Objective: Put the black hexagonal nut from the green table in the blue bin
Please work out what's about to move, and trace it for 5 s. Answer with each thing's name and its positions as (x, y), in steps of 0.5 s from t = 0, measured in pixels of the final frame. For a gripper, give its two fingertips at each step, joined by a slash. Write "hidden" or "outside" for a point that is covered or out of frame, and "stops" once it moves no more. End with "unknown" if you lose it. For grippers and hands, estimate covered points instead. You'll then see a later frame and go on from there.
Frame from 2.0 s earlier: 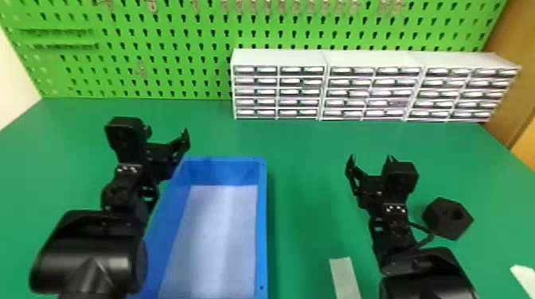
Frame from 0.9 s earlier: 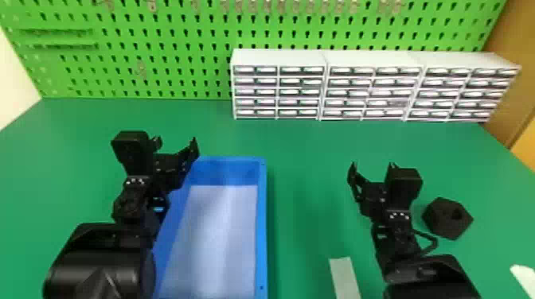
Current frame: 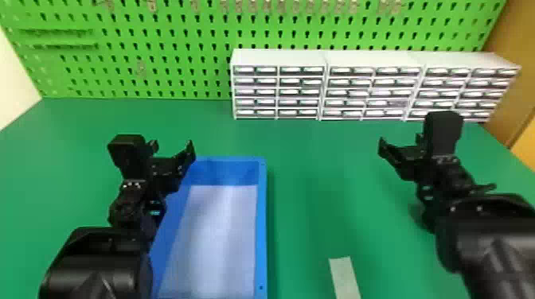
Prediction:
black hexagonal nut: (447, 219) (447, 219) (447, 219) (447, 219) (447, 219) (447, 219) (447, 219) (449, 218) (450, 218) (447, 209) (436, 188)
robot's right gripper: (382, 139)/(414, 136) (406, 145)/(438, 140) (425, 167)/(458, 159) (443, 191)/(474, 183) (449, 202)/(480, 195) (446, 206)/(477, 199) (444, 211)/(472, 204) (448, 217)/(474, 211) (452, 218)/(460, 216) (452, 217)/(460, 215) (455, 194)/(462, 192)

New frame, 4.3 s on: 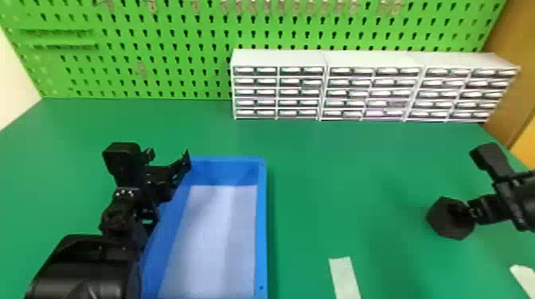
black hexagonal nut: (451, 218) (440, 197) (430, 175) (410, 154) (351, 137) (295, 133) (244, 152) (219, 178) (210, 202) (210, 224) (216, 244)
robot's right gripper: (452, 219)/(460, 217) (456, 203)/(462, 201) (452, 180)/(459, 178) (417, 148)/(423, 146) (354, 128)/(360, 125) (296, 126)/(301, 122) (244, 141)/(248, 136) (213, 175)/(217, 170) (209, 198)/(212, 192) (211, 207)/(214, 201) (210, 215)/(224, 191)

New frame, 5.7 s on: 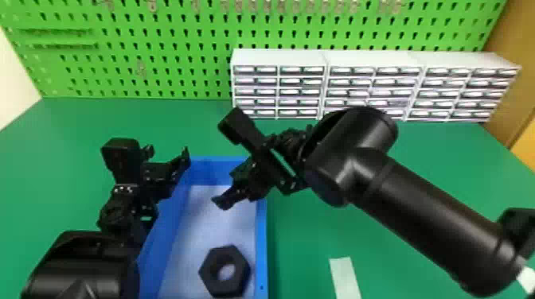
robot's left gripper: (156, 147)/(186, 149) (154, 146)/(184, 148) (152, 145)/(182, 146) (151, 145)/(182, 146) (151, 144)/(182, 146) (151, 143)/(182, 145) (151, 142)/(182, 144) (152, 140)/(183, 141) (154, 136)/(185, 138) stops
robot's right gripper: (215, 202)/(230, 179) (231, 164)/(249, 144) (253, 130)/(274, 115) (284, 108)/(306, 97) (319, 103)/(342, 96) (343, 101)/(369, 97) (356, 114)/(384, 111) (360, 125)/(389, 123) (366, 134)/(398, 133) (369, 136)/(401, 135) (374, 135)/(407, 135)

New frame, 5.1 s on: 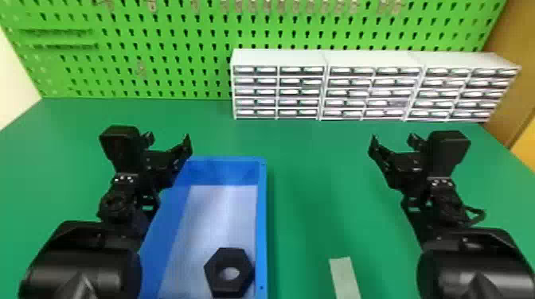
robot's left gripper: (156, 134)/(187, 136) (142, 137)/(174, 138) (136, 136)/(169, 137) (134, 135)/(167, 136) (138, 135)/(170, 136) (140, 133)/(172, 134) (140, 133)/(172, 134) (143, 135)/(175, 136) stops

